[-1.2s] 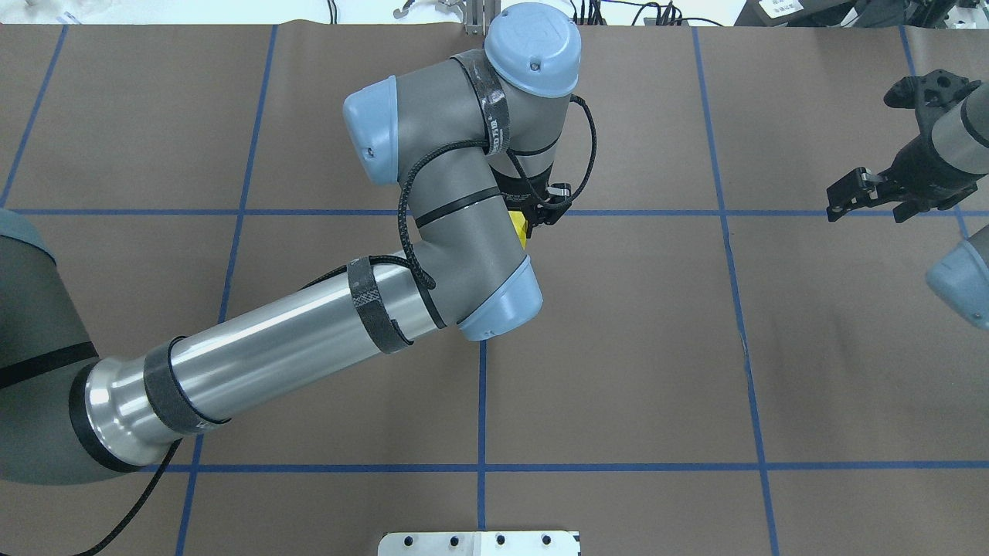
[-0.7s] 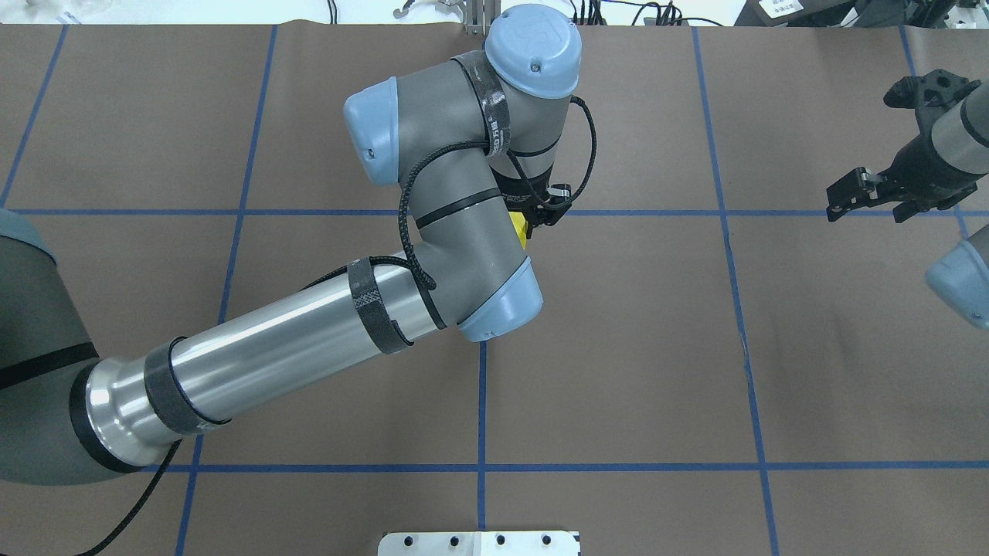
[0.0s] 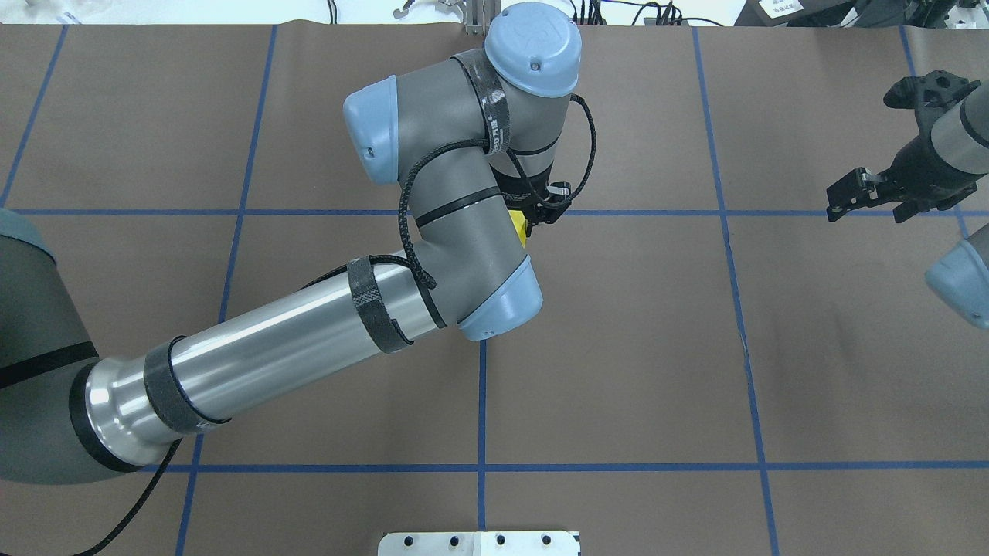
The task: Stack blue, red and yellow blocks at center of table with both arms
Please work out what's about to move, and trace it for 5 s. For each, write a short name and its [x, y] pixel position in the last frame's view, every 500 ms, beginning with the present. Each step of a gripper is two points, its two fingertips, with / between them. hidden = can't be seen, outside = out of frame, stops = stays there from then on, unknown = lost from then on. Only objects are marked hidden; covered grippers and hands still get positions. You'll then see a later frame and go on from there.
robot's left gripper: [489, 230]/[525, 232] [476, 227]/[539, 230] [458, 201]/[527, 204] [215, 190]/[285, 209] outside/[23, 188] outside outside outside stops
robot's right gripper: [831, 217]/[894, 218] [832, 217]/[894, 218] [832, 217]/[895, 217] [882, 194]/[947, 197] outside outside outside [987, 206]/outside outside outside outside

